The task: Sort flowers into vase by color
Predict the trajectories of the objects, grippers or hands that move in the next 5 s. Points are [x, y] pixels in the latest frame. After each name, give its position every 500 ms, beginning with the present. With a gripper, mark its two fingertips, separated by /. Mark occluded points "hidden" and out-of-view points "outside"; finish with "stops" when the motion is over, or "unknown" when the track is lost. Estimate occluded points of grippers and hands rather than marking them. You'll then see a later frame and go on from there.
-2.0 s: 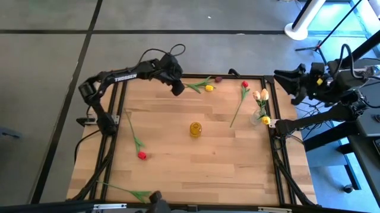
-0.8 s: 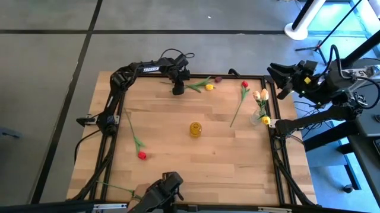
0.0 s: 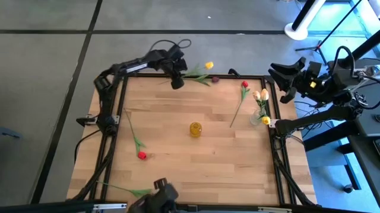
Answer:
yellow tulip: [191, 73] [218, 72] [230, 83] [232, 85] [240, 85] [275, 71] [307, 66] [295, 86] [285, 91] [275, 98] [272, 103]
robot's left gripper: [181, 78]/[181, 78] [206, 85]/[206, 85] [222, 93]/[222, 93] [222, 98]/[222, 98] [210, 106]/[210, 112] [199, 115]/[198, 124] [199, 107]/[200, 116] [200, 99]/[201, 107] [213, 96]/[215, 104] [203, 96]/[206, 103] [188, 99]/[193, 103]
robot's right gripper: [268, 70]/[270, 65] [257, 78]/[259, 72] [235, 92]/[238, 77] [234, 81]/[234, 77] [240, 78]/[240, 77] [276, 64]/[276, 64] [309, 60]/[309, 60] [298, 80]/[298, 80] [286, 83]/[286, 83] [277, 88]/[278, 87] [276, 97]/[279, 94]

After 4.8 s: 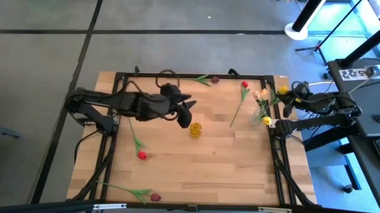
red tulip: [136, 138] [136, 138] [136, 138] [136, 138] [136, 138] [155, 131] [164, 128] [180, 110] [194, 103] [195, 110] [191, 117]
robot's left gripper: [191, 97]/[196, 102] [172, 126]/[174, 130] [142, 135]/[143, 141] [140, 144]/[136, 149] [142, 148]/[138, 152] [165, 143]/[165, 143] [172, 126]/[172, 126] [191, 111]/[191, 111] [199, 96]/[199, 96] [203, 105]/[203, 105] [181, 124]/[182, 131]
robot's right gripper: [276, 94]/[278, 91] [284, 97]/[287, 92] [294, 90]/[298, 81] [303, 66]/[310, 61] [304, 66]/[311, 61] [300, 66]/[307, 60] [293, 67]/[300, 60] [291, 70]/[297, 63] [291, 72]/[296, 64] [290, 75]/[295, 67] [286, 80]/[290, 72]

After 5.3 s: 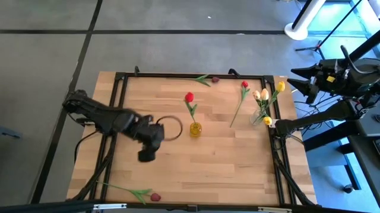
dark purple tulip: [134, 192] [134, 192] [134, 192] [139, 188] [160, 168] [203, 125] [205, 110] [203, 114] [202, 123] stops
robot's left gripper: [155, 137]/[156, 147] [134, 169]/[134, 180] [130, 189]/[127, 200] [133, 185]/[131, 191] [156, 173]/[156, 174] [207, 123]/[207, 124] [207, 106]/[207, 106] [205, 110]/[206, 112] [193, 125]/[196, 130] [158, 107]/[160, 112] [173, 81]/[175, 84]

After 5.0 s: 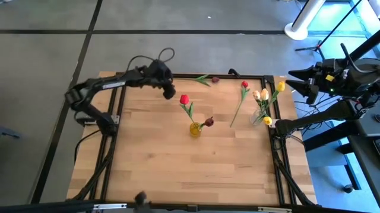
robot's left gripper: [171, 82]/[174, 86] [171, 77]/[173, 80] [173, 78]/[176, 79] [175, 78]/[177, 79] [172, 87]/[174, 89] [187, 80]/[188, 82] [179, 85]/[180, 87] [178, 80]/[179, 82] [175, 84]/[176, 86] [168, 80]/[170, 81] [164, 78]/[166, 79]
robot's right gripper: [285, 81]/[288, 73] [283, 74]/[288, 68] [286, 66]/[294, 61] [290, 63]/[298, 59] [297, 58]/[303, 55] [301, 55]/[308, 52] [302, 54]/[308, 52] [303, 53]/[310, 51] [298, 60]/[302, 57] [288, 72]/[296, 66] [277, 79]/[283, 73]

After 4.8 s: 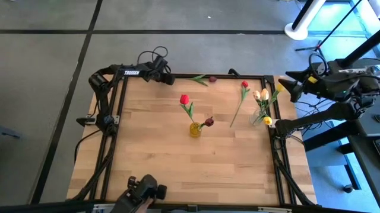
dark purple tulip: [195, 79] [204, 82] [211, 85] [209, 84] [197, 92] [175, 121] [169, 130] [168, 131] [169, 133] [162, 130] [156, 127]
robot's left gripper: [163, 78]/[165, 78] [177, 84]/[179, 84] [184, 84]/[186, 87] [182, 92]/[183, 94] [171, 107]/[171, 107] [145, 142]/[145, 142] [146, 145]/[148, 148] [166, 128]/[169, 131] [169, 133]/[170, 134] [152, 150]/[152, 150] [141, 149]/[141, 149]
robot's right gripper: [278, 80]/[285, 73] [279, 75]/[285, 69] [284, 69]/[290, 62] [281, 71]/[286, 64] [272, 81]/[275, 72] [258, 91]/[261, 82] [251, 97]/[255, 91] [250, 103]/[255, 96] [250, 103]/[255, 96] [241, 95]/[245, 87] [230, 102]/[230, 91]

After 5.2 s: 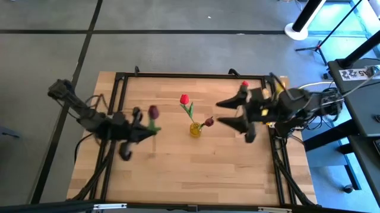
dark purple tulip: [154, 126] [185, 121] [192, 119] [198, 109] [200, 101] [195, 102] [194, 106] [193, 110] [193, 112] stops
robot's left gripper: [155, 133]/[155, 133] [192, 124]/[192, 124] [192, 123]/[193, 124] [176, 131]/[175, 137] [159, 148]/[158, 153] [165, 144]/[165, 147] [172, 137]/[172, 140] [166, 134]/[166, 137] [159, 125]/[158, 128] [153, 112]/[154, 115] [159, 99]/[160, 101]
robot's right gripper: [219, 116]/[218, 103] [193, 131]/[194, 116] [188, 120]/[189, 114] [192, 112]/[192, 112] [195, 95]/[196, 95] [189, 100]/[189, 99] [190, 102]/[190, 102] [190, 107]/[190, 106] [198, 111]/[202, 103] [230, 60]/[241, 56] [240, 62]/[250, 62]

